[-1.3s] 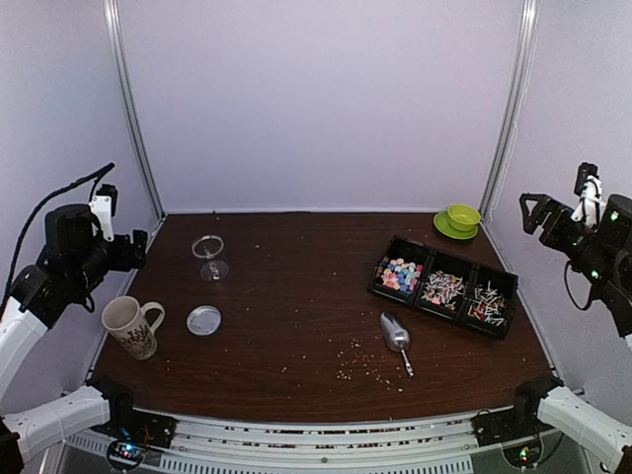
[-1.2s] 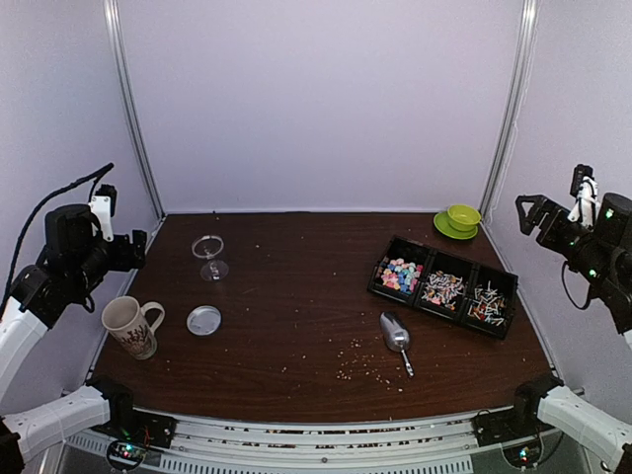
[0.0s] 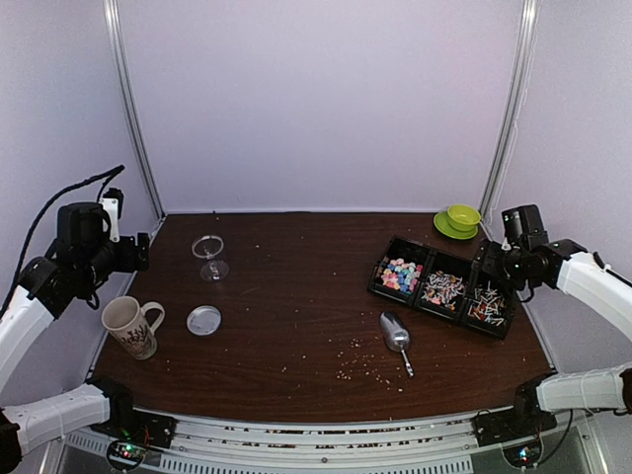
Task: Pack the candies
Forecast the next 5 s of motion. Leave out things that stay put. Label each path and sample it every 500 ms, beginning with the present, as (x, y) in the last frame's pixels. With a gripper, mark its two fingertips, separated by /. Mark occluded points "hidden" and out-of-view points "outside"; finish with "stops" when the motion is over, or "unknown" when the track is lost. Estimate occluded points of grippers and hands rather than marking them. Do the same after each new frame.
black three-compartment candy tray: (442, 287) (436, 285) (430, 283) (424, 282) (396, 273) (384, 269) (384, 269) (384, 268) (372, 262) (337, 260) (333, 260)
robot's left gripper: (108, 240)/(148, 241) (109, 240)/(148, 241) (109, 240)/(149, 241) (110, 240)/(150, 241) (112, 240)/(151, 242) (115, 241)/(154, 243) (116, 241)/(155, 244) (116, 241)/(155, 244) (116, 241)/(155, 244) (124, 244)/(162, 248) (144, 237)/(179, 243)
robot's right gripper: (474, 258)/(504, 271) (459, 275)/(488, 285) (453, 285)/(473, 291) (442, 284)/(455, 285) (406, 261)/(417, 260) (368, 243)/(381, 241) (359, 245)/(378, 243) (354, 256)/(368, 254) (346, 254)/(354, 252) (306, 254)/(316, 250) (320, 225)/(352, 211)

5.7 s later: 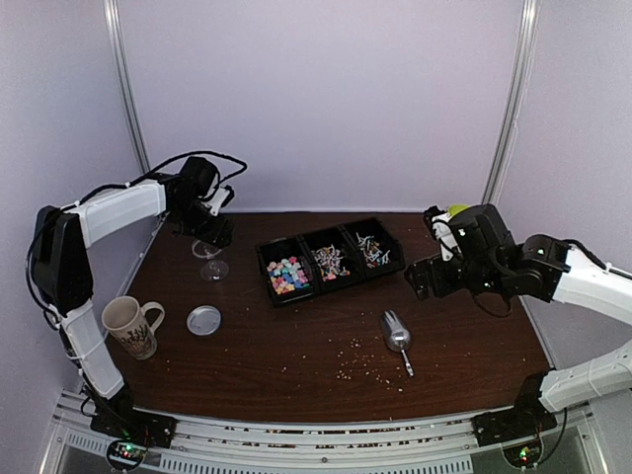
clear plastic jar: (210, 258) (210, 258) (210, 258) (215, 248) (256, 253) (327, 294) (345, 306) (346, 308) stops
robot's left gripper: (208, 235)/(229, 244) (220, 251)/(227, 254) (223, 253)/(225, 254) (218, 244)/(219, 244) (280, 256)/(281, 257) (353, 291)/(354, 292) (362, 304)/(364, 305) (363, 307)/(367, 309) (353, 287)/(378, 301) (305, 282)/(340, 299) (310, 295)/(340, 312)
robot's right gripper: (406, 274)/(445, 259) (424, 284)/(462, 268) (425, 284)/(464, 269) (424, 286)/(463, 270) (434, 278)/(475, 265) (444, 293)/(483, 288) (426, 326)/(462, 320) (407, 350)/(440, 339) (399, 363)/(428, 351) (391, 368)/(413, 359) (396, 362)/(401, 360)

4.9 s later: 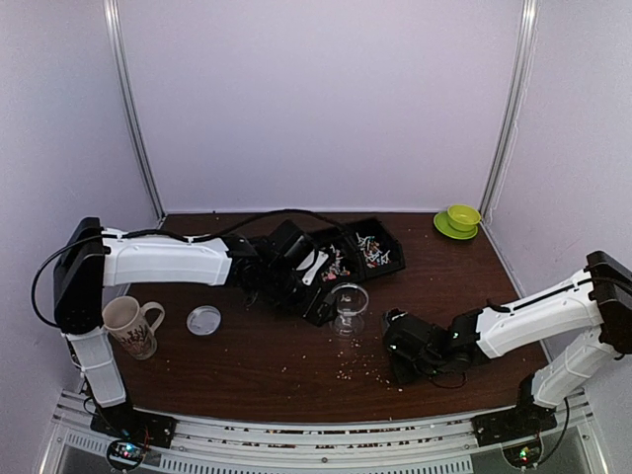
clear plastic jar: (349, 310) (349, 311) (371, 318) (391, 320) (390, 322) (390, 321) (385, 311) (379, 300) stops
metal scoop: (397, 339) (417, 295) (460, 259) (471, 248) (462, 242) (469, 237) (468, 236) (465, 236) (459, 237) (444, 245) (426, 249)
robot's left gripper: (304, 300)/(335, 317) (324, 303)/(349, 323) (356, 302)/(379, 321) (385, 301)/(409, 319) (376, 266)/(405, 285) (362, 283)/(389, 305) (348, 267)/(377, 289) (352, 255)/(382, 276) (332, 208)/(371, 225) (294, 211)/(335, 205) (276, 198)/(311, 181)
robot's right gripper: (393, 364)/(402, 360) (414, 335)/(417, 334) (473, 288)/(476, 288) (475, 283)/(478, 283) (467, 277)/(470, 277) (473, 272)/(476, 272) (473, 272)/(475, 272) (470, 271)/(473, 271) (465, 272)/(468, 272) (455, 280)/(457, 279) (435, 283)/(438, 283)

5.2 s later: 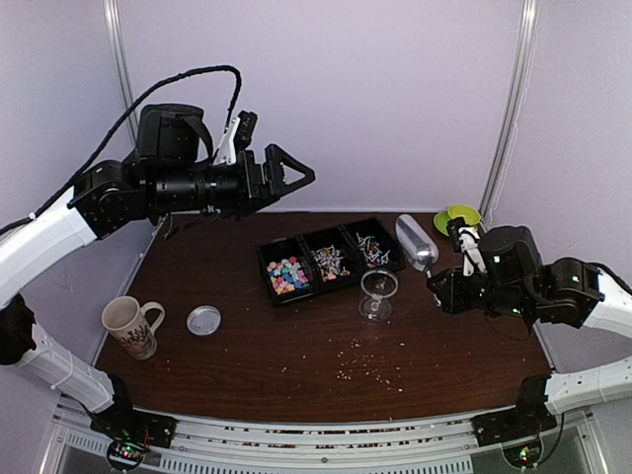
metal scoop: (419, 248) (406, 256) (391, 266) (369, 286) (351, 310) (343, 326) (339, 329) (337, 328) (333, 309) (333, 301) (345, 319)
robot's left gripper: (281, 196)/(313, 176) (292, 195)/(325, 175) (251, 196)/(289, 213) (272, 251)/(284, 305) (303, 267)/(298, 318) (313, 273)/(307, 312) (315, 294)/(312, 307) (311, 307)/(311, 307) (298, 285)/(298, 285) (309, 300)/(309, 301) (319, 313)/(319, 314)
robot's right gripper: (430, 281)/(432, 281) (437, 275)/(439, 275) (418, 291)/(420, 290) (394, 323)/(396, 322) (383, 343)/(383, 342) (376, 359)/(376, 357) (371, 362)/(371, 360) (370, 365)/(370, 356) (388, 324)/(402, 293) (388, 334)/(401, 294) (369, 331)/(377, 306)

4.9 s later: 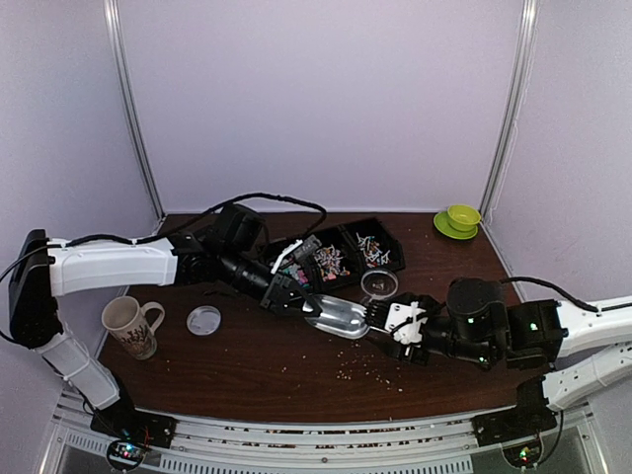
metal scoop: (345, 319) (345, 319) (346, 321) (348, 323) (349, 323) (349, 323) (354, 318) (363, 307) (374, 296) (399, 281) (416, 274)
robot's left gripper: (319, 313)/(319, 313) (320, 315)/(320, 315) (322, 317)/(322, 317) (322, 319)/(322, 319) (323, 319)/(323, 319) (323, 319)/(323, 319) (323, 319)/(323, 319) (322, 320)/(323, 320) (302, 291)/(308, 294) (283, 229)/(307, 239) (263, 212)/(289, 229)
robot's right gripper: (368, 338)/(377, 306) (368, 329)/(375, 307) (370, 332)/(375, 313) (371, 337)/(376, 318) (373, 335)/(376, 322) (373, 335)/(376, 323) (373, 335)/(375, 327) (375, 331)/(376, 327) (405, 305)/(407, 301) (427, 290)/(430, 286) (440, 291)/(442, 288)

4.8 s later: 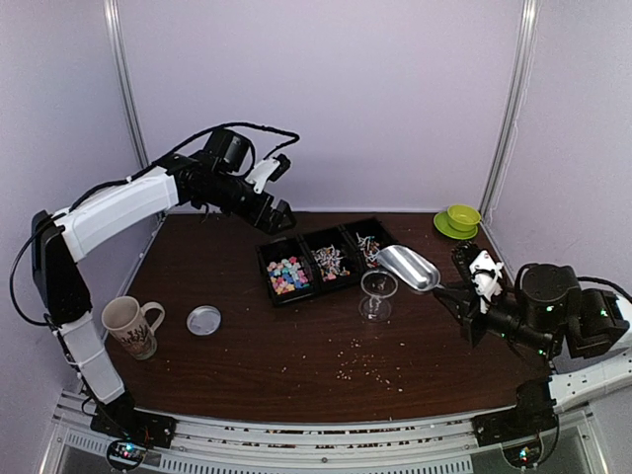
black three-compartment candy tray: (331, 261) (331, 261) (331, 261) (331, 261) (326, 258) (313, 268) (303, 285) (302, 288) stops
metal scoop: (415, 272) (414, 279) (404, 288) (400, 290) (397, 291) (393, 292) (384, 297) (376, 304) (370, 309) (358, 314) (350, 313)
robot's left gripper: (267, 210)/(294, 225) (261, 228)/(282, 245) (268, 242)/(282, 253) (266, 245)/(279, 255) (268, 251)/(271, 253) (254, 276)/(257, 277) (241, 299)/(250, 304) (250, 290)/(264, 296) (251, 294)/(263, 300) (256, 301)/(258, 302) (259, 305)/(261, 305)
robot's right gripper: (436, 290)/(439, 287) (439, 296)/(442, 293) (428, 303)/(431, 300) (422, 305)/(425, 302) (421, 305)/(424, 302) (417, 307)/(419, 304) (406, 309)/(409, 306) (403, 316)/(405, 313) (393, 321)/(395, 318) (382, 324)/(384, 320) (372, 321)/(374, 317)

